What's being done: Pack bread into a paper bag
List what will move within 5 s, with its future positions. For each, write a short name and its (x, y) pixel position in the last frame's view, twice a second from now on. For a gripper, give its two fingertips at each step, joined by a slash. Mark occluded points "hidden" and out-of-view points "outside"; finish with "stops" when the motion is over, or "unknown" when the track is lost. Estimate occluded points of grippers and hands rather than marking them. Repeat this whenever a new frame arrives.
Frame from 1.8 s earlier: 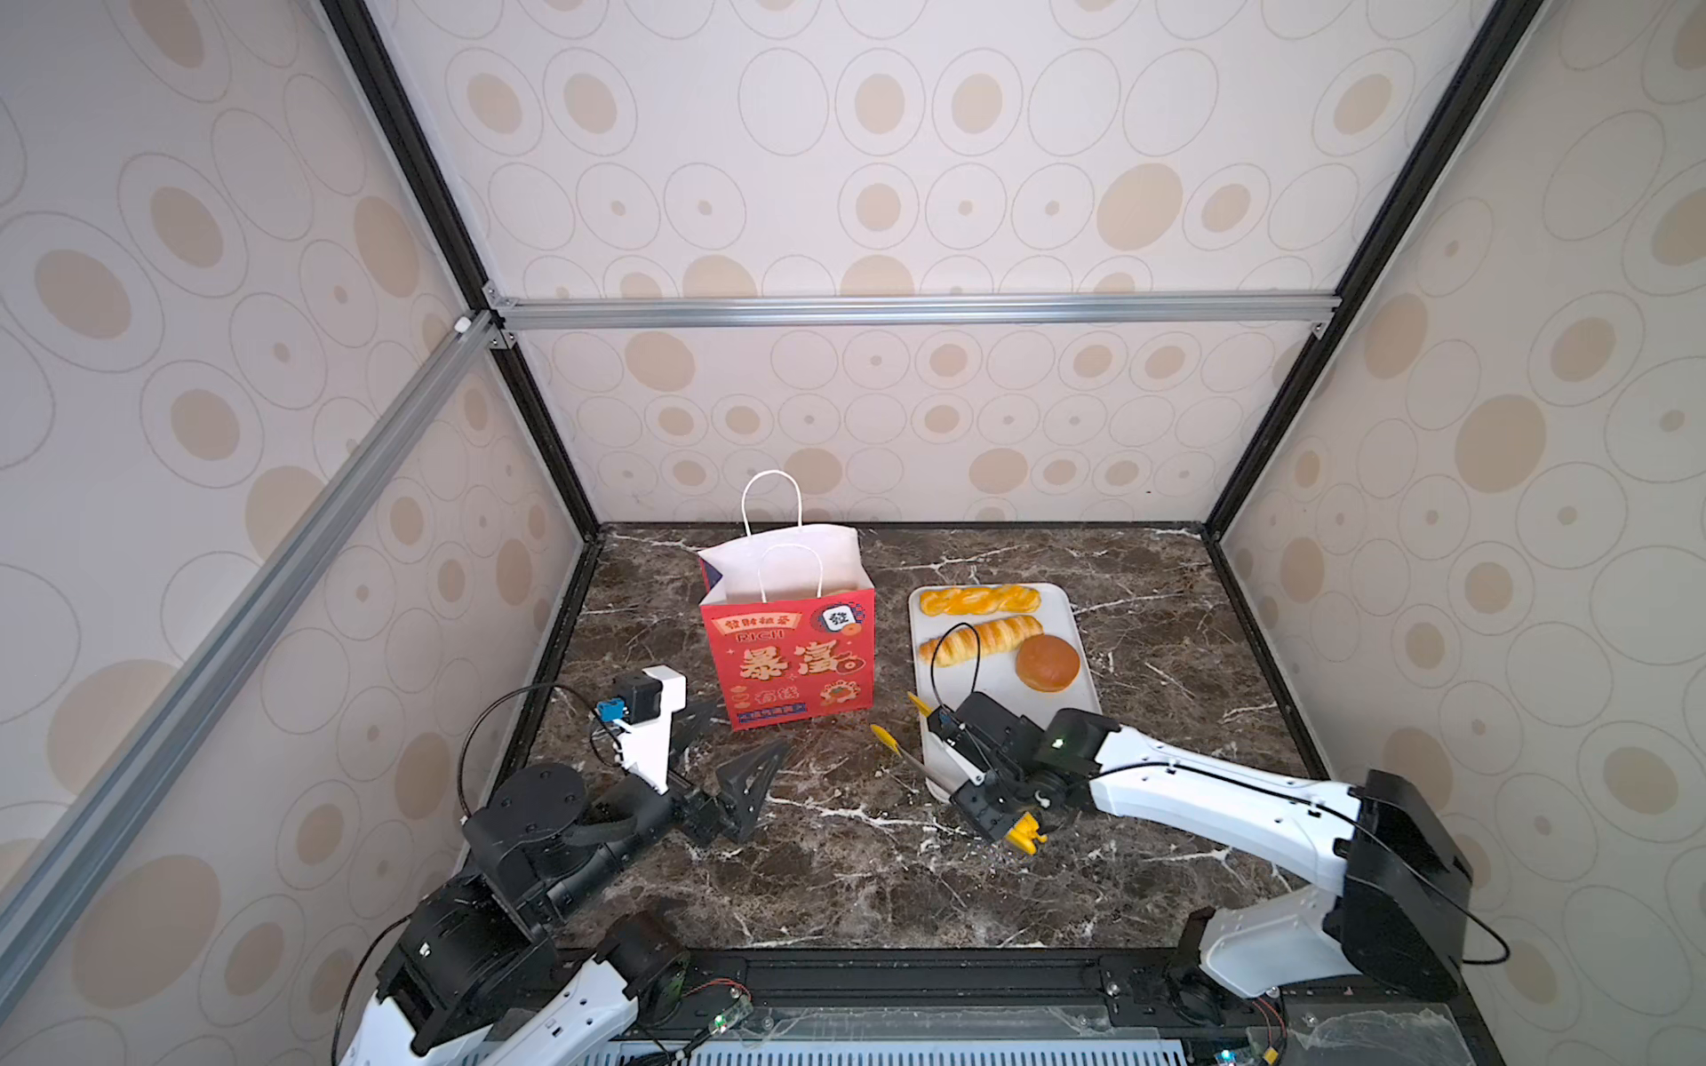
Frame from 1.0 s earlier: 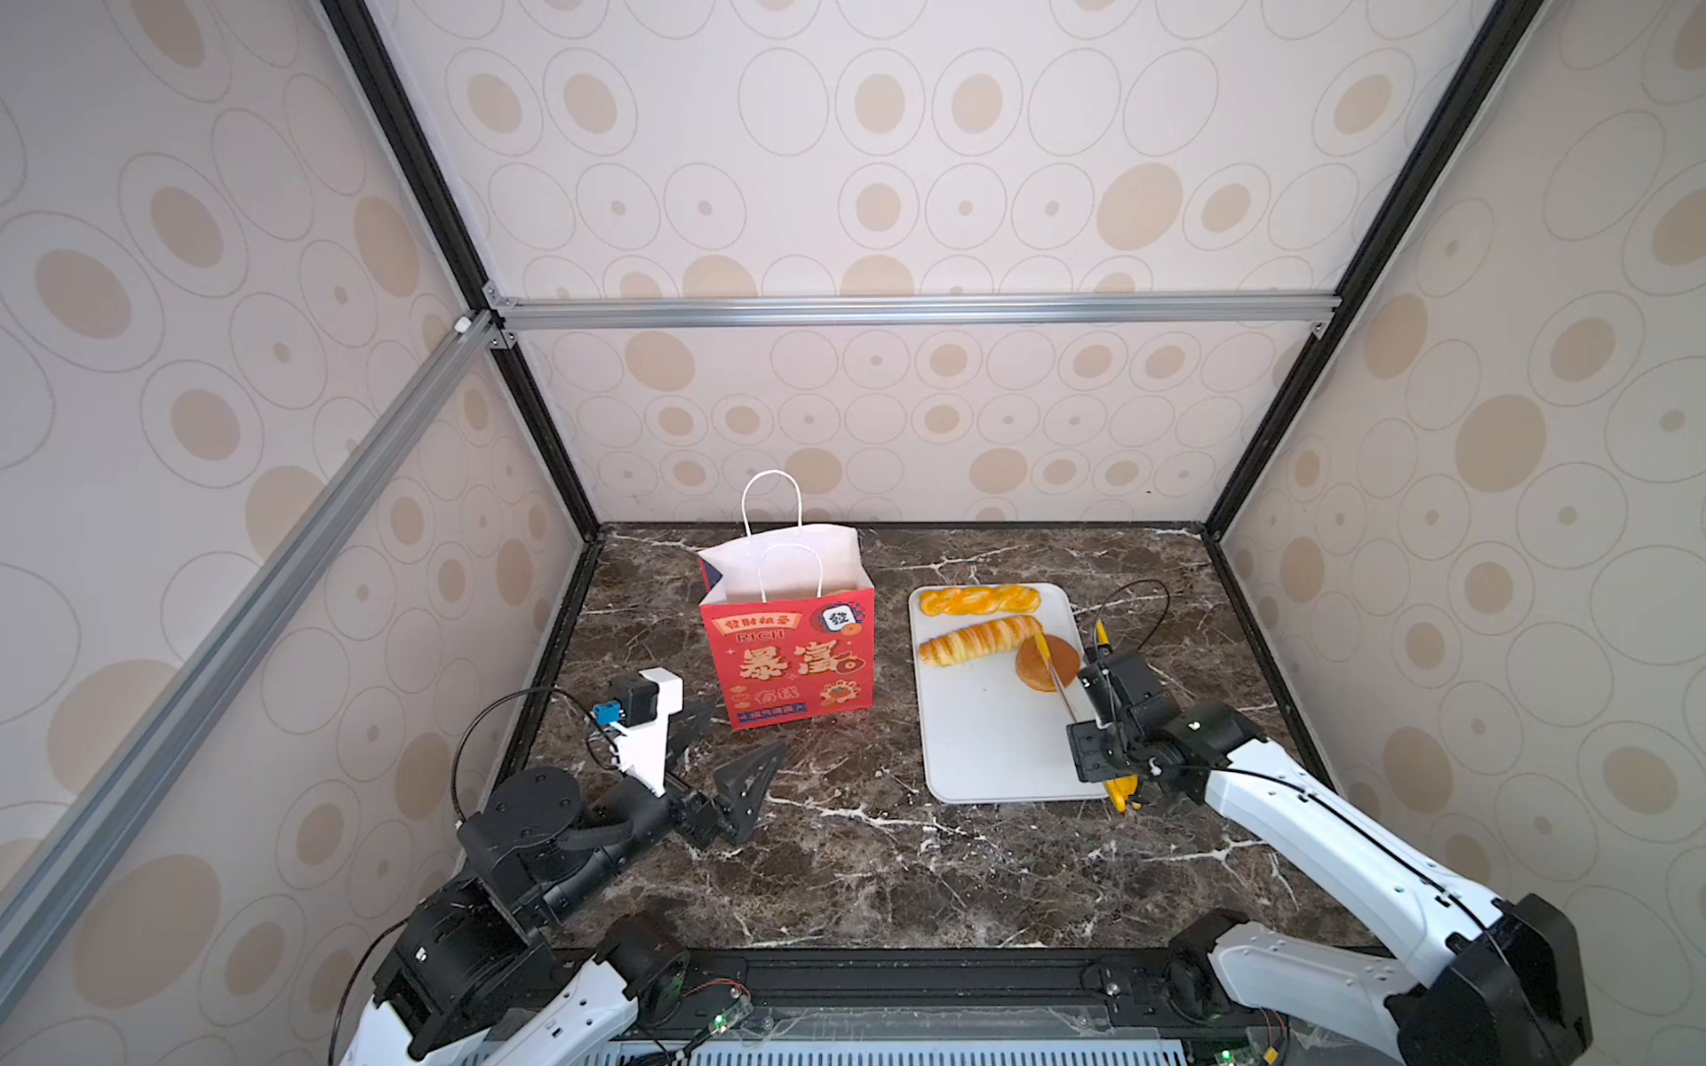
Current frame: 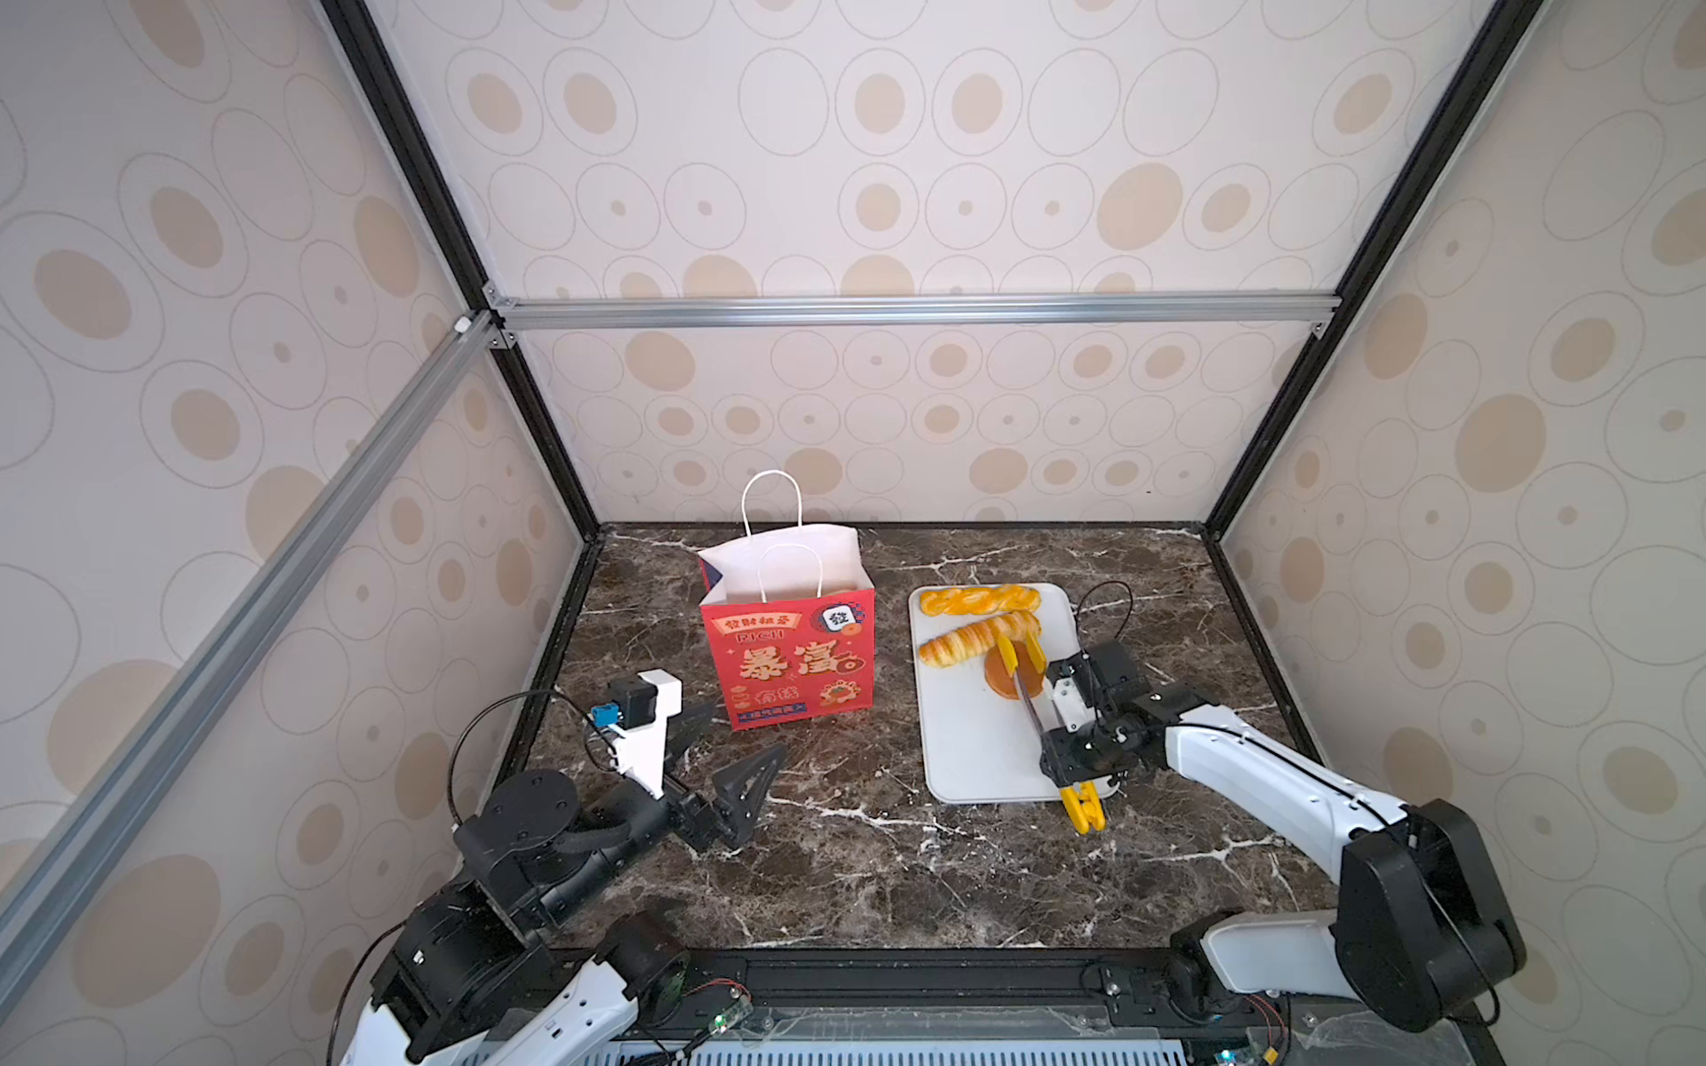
yellow-tipped metal tongs: (1050, 720) (1060, 710) (1065, 721) (1068, 730) (1071, 732) (1075, 728) (1083, 717) (1080, 716) (1073, 720) (1073, 710) (1039, 633)
round brown bun: (1013, 669) (1015, 671) (1017, 672) (1021, 672) (1025, 668) (1031, 661) (1036, 660) (1037, 658) (1035, 656) (1026, 646) (971, 566)
robot's right gripper: (1045, 767)/(1074, 761) (1057, 768)/(1079, 763) (1059, 753)/(1086, 746) (1055, 758)/(1086, 749) (1056, 754)/(1098, 743) (1063, 751)/(1105, 741) (1071, 741)/(1114, 730) (1064, 740)/(1107, 730) (1065, 748)/(1097, 740) (1067, 743)/(1096, 736) (1052, 658)/(1079, 646)

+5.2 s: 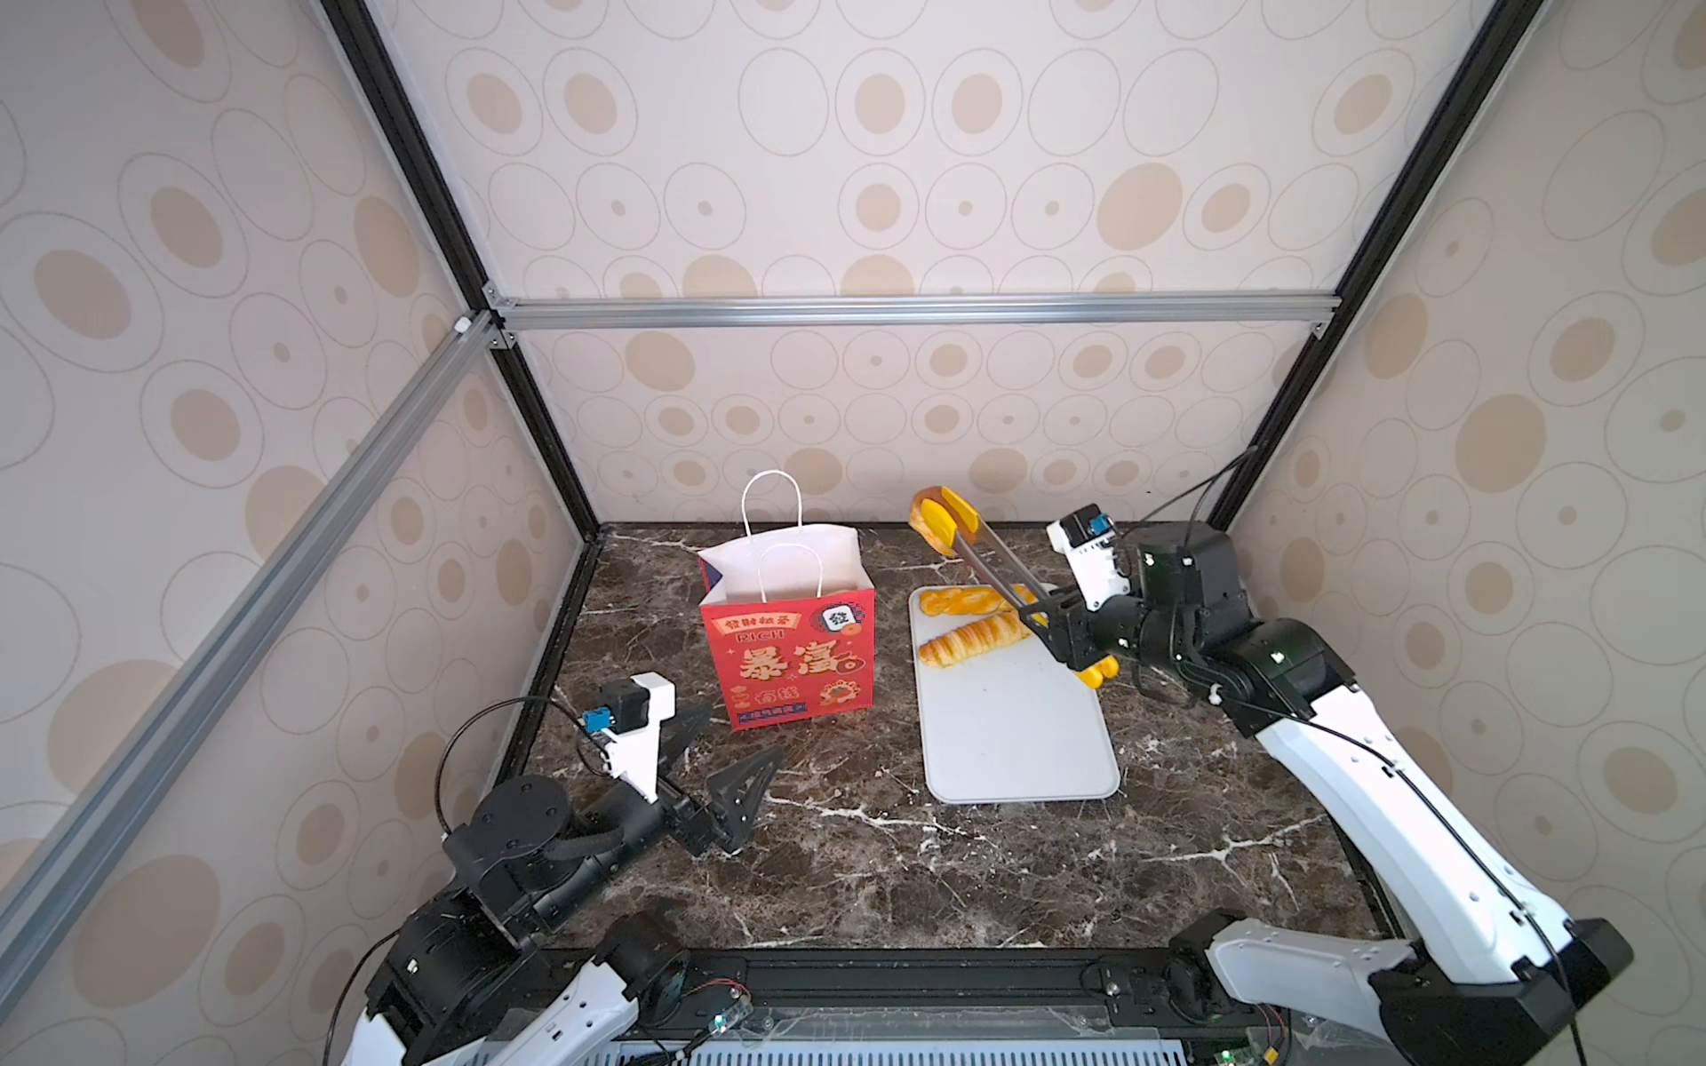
yellow-tipped metal tongs: (1016, 586) (893, 602) (890, 594) (896, 592) (912, 586) (964, 661) (1016, 737) (1058, 797) (1058, 797) (1062, 748) (1035, 721)
round brown bun: (938, 517) (808, 552) (808, 544) (802, 589) hidden hidden hidden hidden hidden hidden hidden
robot's right gripper: (1020, 612)/(1044, 600) (915, 629)/(934, 611) (913, 625)/(935, 603) (907, 621)/(936, 593) (918, 616)/(948, 589) (1025, 661)/(1062, 641) (1032, 708)/(1076, 695) (1052, 776)/(1117, 773) (1088, 780)/(1097, 780) (1085, 745)/(1086, 745) (1042, 687)/(1073, 679)

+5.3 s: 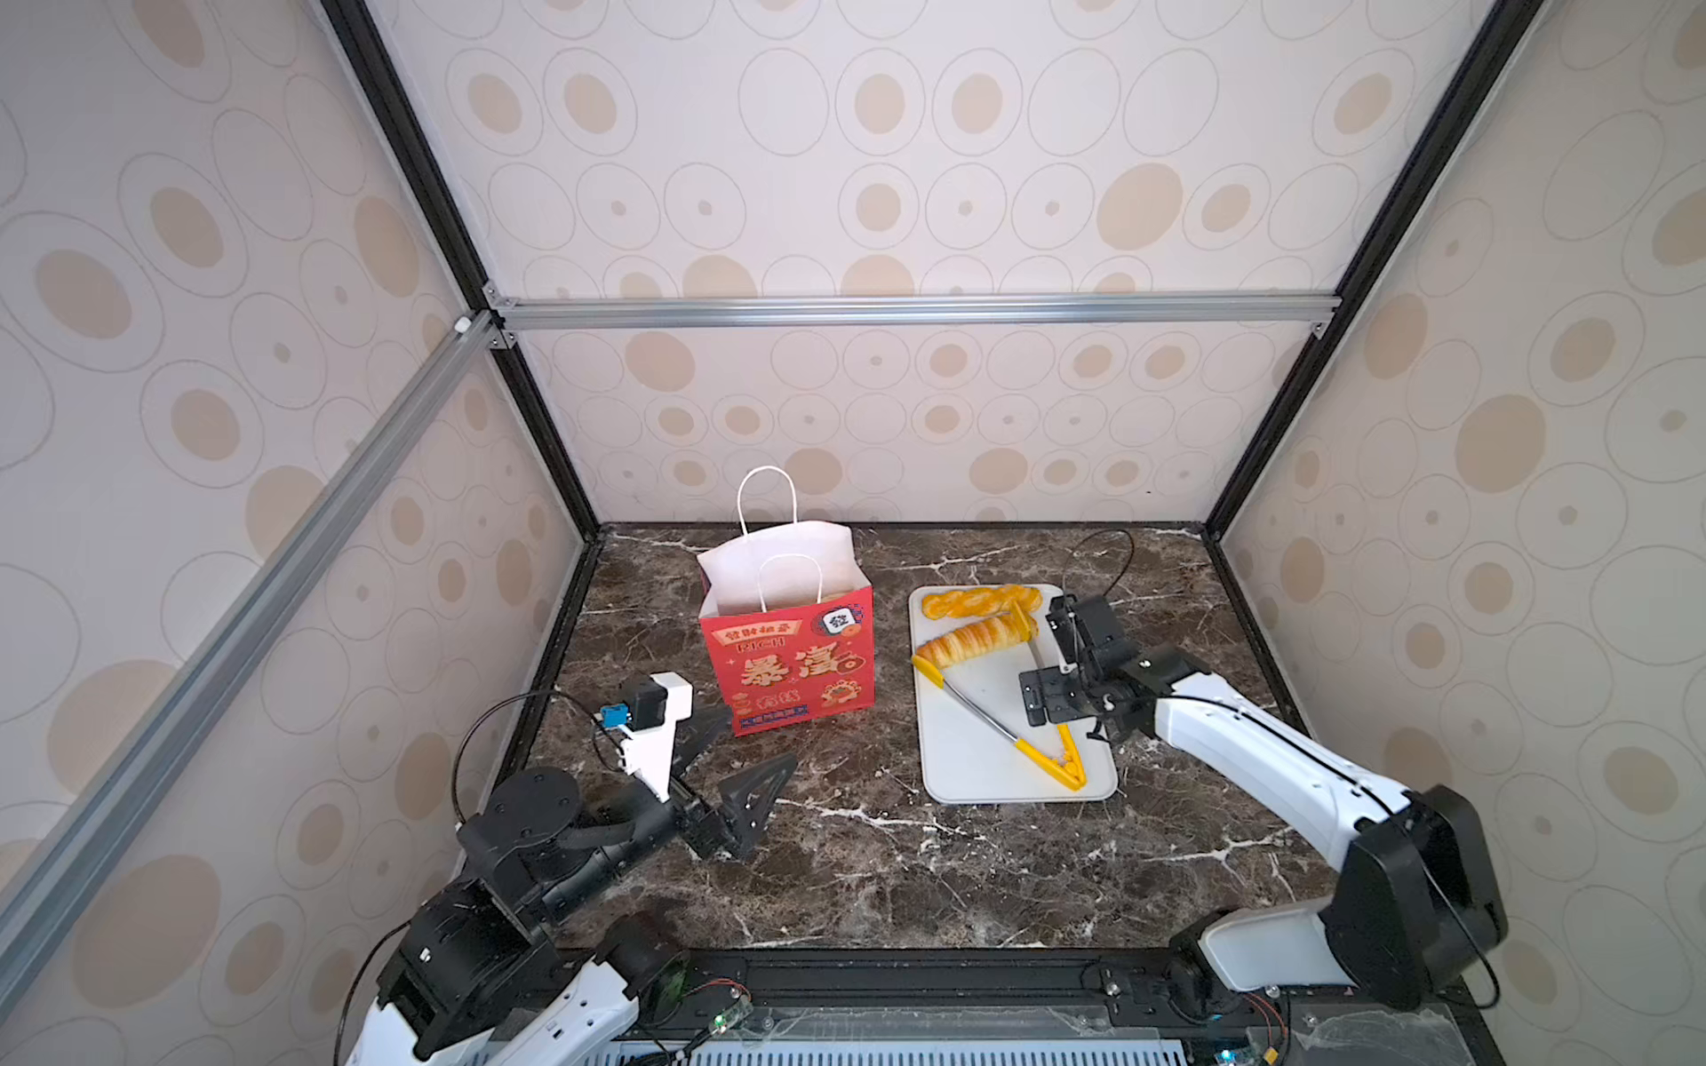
yellow-tipped metal tongs: (1016, 712) (1016, 712) (1013, 712) (1009, 708) (1004, 702) (1004, 708) (1024, 704) (1042, 701) (1027, 718) (992, 729) (975, 749)
striped baguette: (973, 637) (973, 637) (973, 637) (980, 634) (994, 628) (984, 636) (1000, 644) (1013, 650) (1013, 650) (1006, 640) (1005, 638)
robot's right gripper: (1031, 698)/(1097, 685) (1021, 759)/(1082, 744) (1019, 763)/(1067, 747) (1013, 771)/(1054, 755) (1020, 771)/(1046, 759) (1029, 752)/(1054, 740) (1054, 728)/(1081, 716) (1067, 727)/(1091, 717) (1046, 737)/(1068, 729) (1024, 788)/(1045, 781) (1007, 818)/(1040, 805)

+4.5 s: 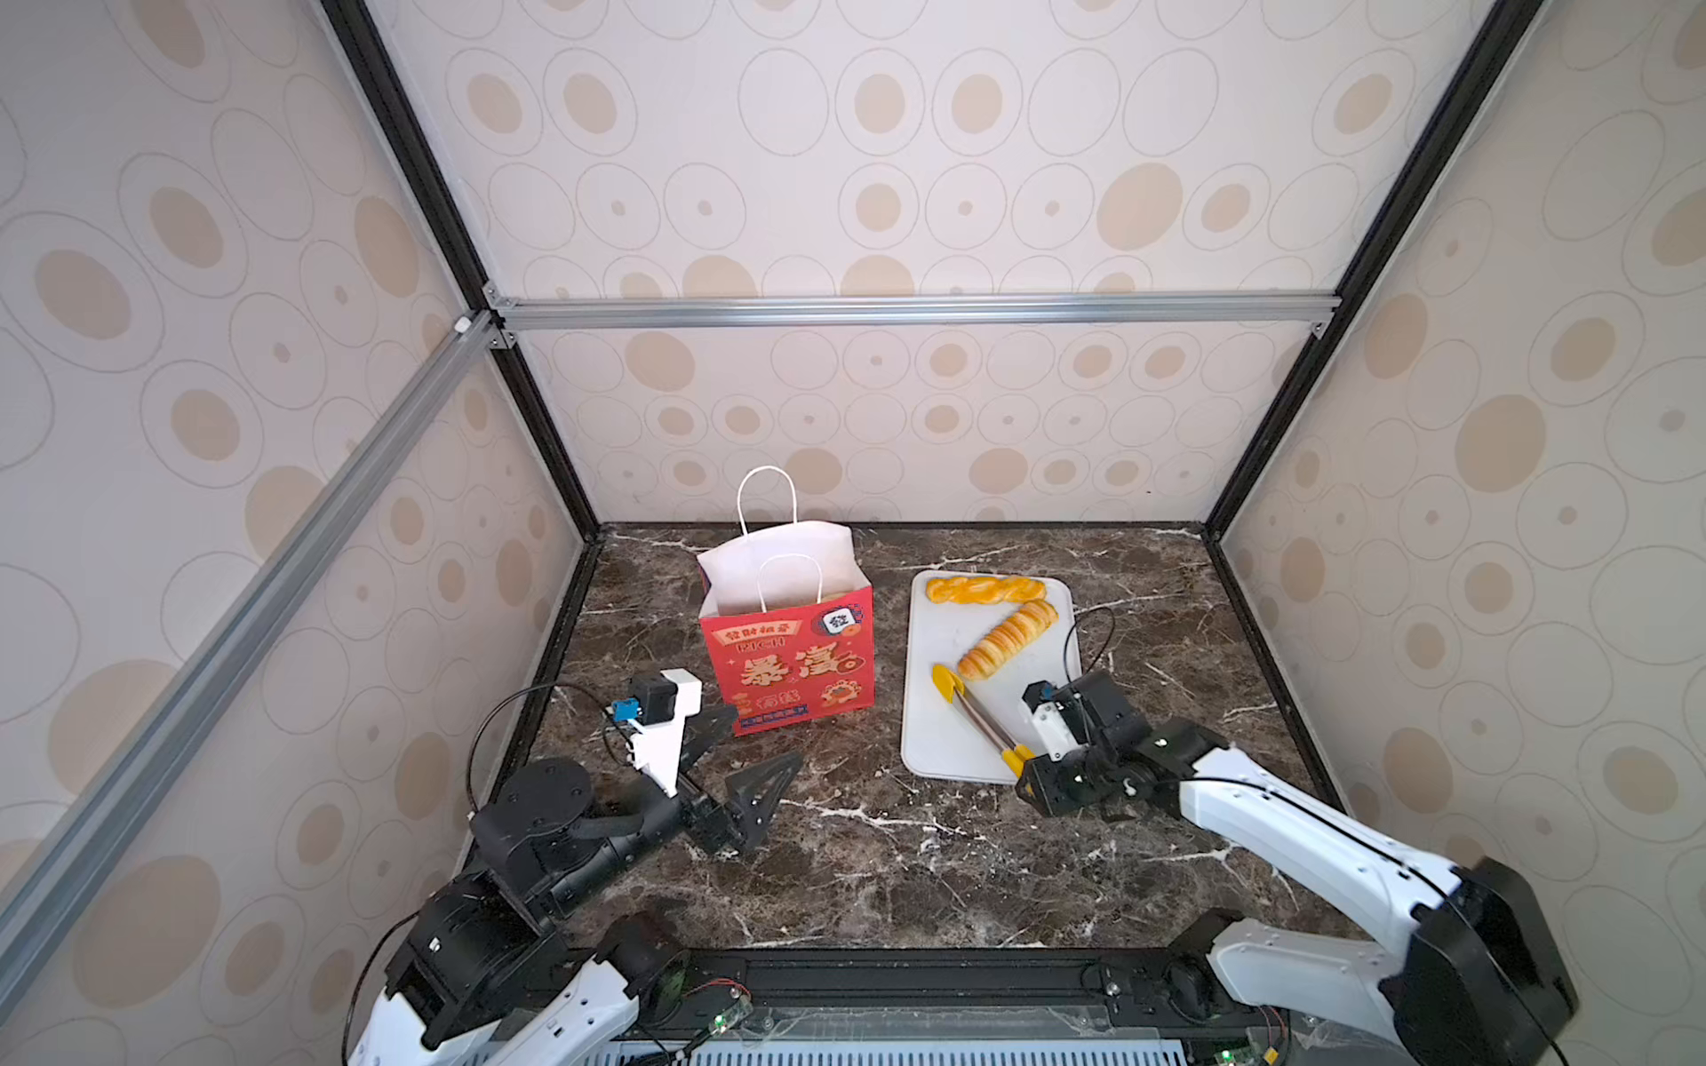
yellow-tipped metal tongs: (989, 730) (974, 750) (964, 760) (960, 756) (957, 752) (996, 738) (1034, 725) (1034, 701) (994, 674) (1047, 722) (1062, 738)
robot's right gripper: (1022, 792)/(1043, 785) (1006, 817)/(1039, 804) (980, 810)/(1018, 788) (959, 817)/(1006, 777) (963, 798)/(999, 769) (978, 784)/(1008, 762) (1041, 759)/(1076, 739) (1037, 737)/(1072, 720) (993, 706)/(1024, 694) (1051, 757)/(1086, 747) (1068, 778)/(1104, 771)

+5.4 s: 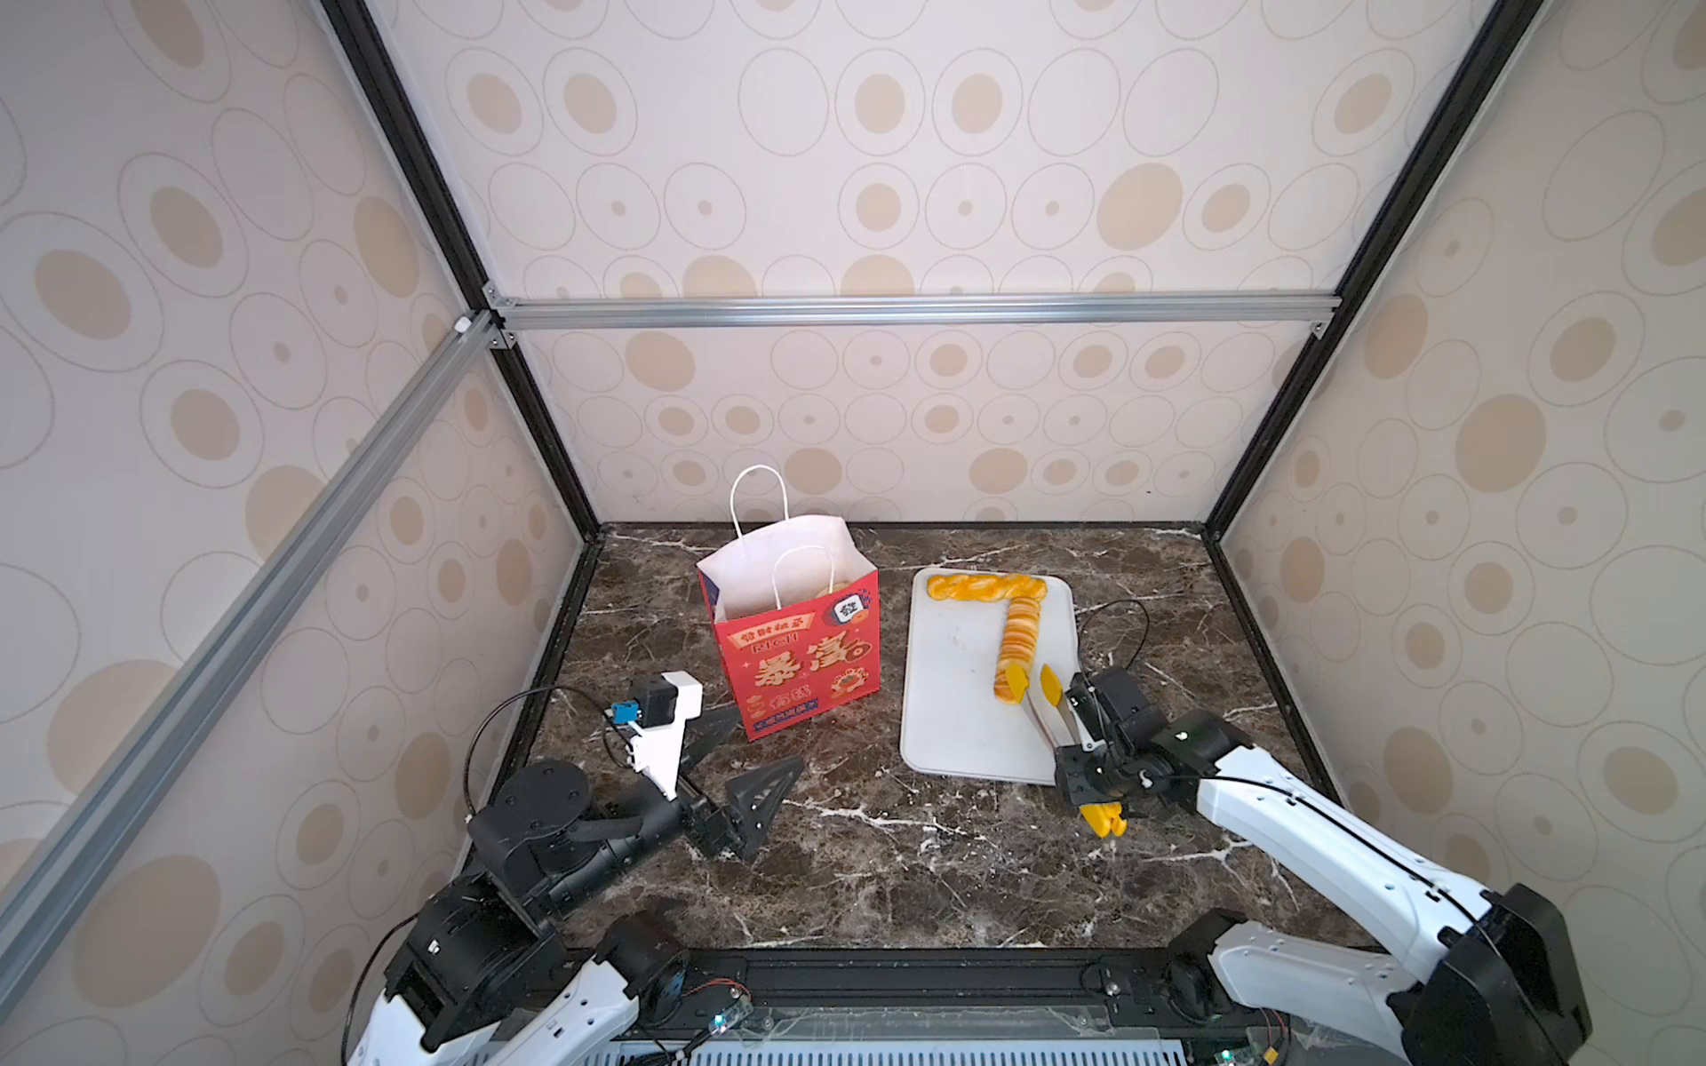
yellow-tipped metal tongs: (1072, 749) (1049, 744) (1037, 741) (1074, 763) (1078, 757) (1069, 748) (1061, 753) (1060, 757) (1061, 746) (1053, 734) (1040, 724)
robot's right gripper: (1058, 779)/(1096, 776) (1036, 770)/(1074, 766) (1030, 769)/(1064, 764) (1078, 795)/(1106, 790) (1082, 793)/(1110, 789) (1064, 783)/(1102, 776) (1052, 790)/(1087, 784) (1061, 788)/(1087, 783) (1053, 775)/(1093, 768) (1043, 760)/(1085, 754) (1026, 757)/(1067, 749)

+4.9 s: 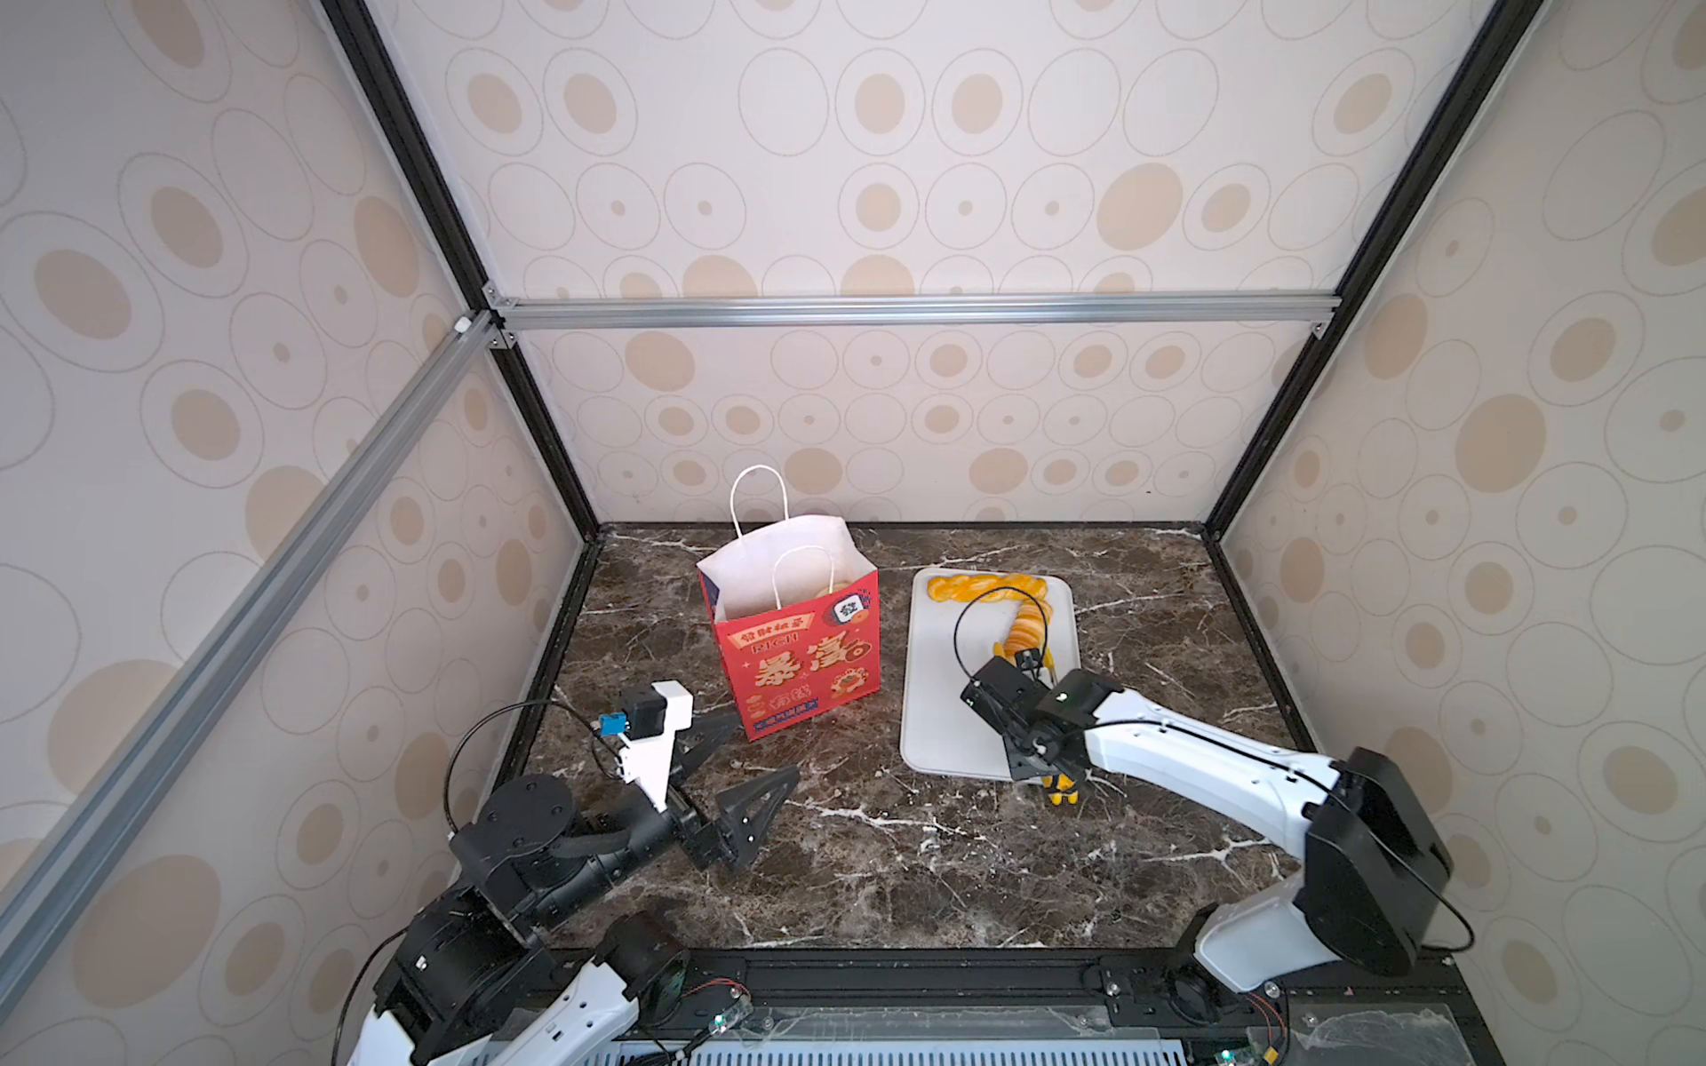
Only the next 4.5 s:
yellow-tipped metal tongs: (1042, 725) (1034, 740) (1016, 750) (991, 748) (966, 746) (962, 745) (962, 744) (955, 737) (936, 722) (929, 733)
striped baguette: (1024, 642) (1016, 647) (989, 658) (959, 667) (929, 676) stops
robot's left gripper: (742, 725)/(795, 772) (743, 723)/(795, 771) (743, 723)/(796, 771) (744, 724)/(796, 771) (750, 722)/(803, 768) (782, 723)/(833, 756) (803, 741)/(854, 757) (856, 794)/(867, 796) (889, 768)/(899, 770) (749, 735)/(782, 739)
robot's right gripper: (1029, 753)/(1070, 746) (1029, 777)/(1063, 768) (1042, 790)/(1067, 783) (1062, 811)/(1084, 803) (1068, 803)/(1068, 803) (1008, 795)/(1042, 783) (1011, 772)/(1042, 773) (996, 702)/(1020, 705) (969, 697)/(1004, 693) (953, 724)/(981, 720)

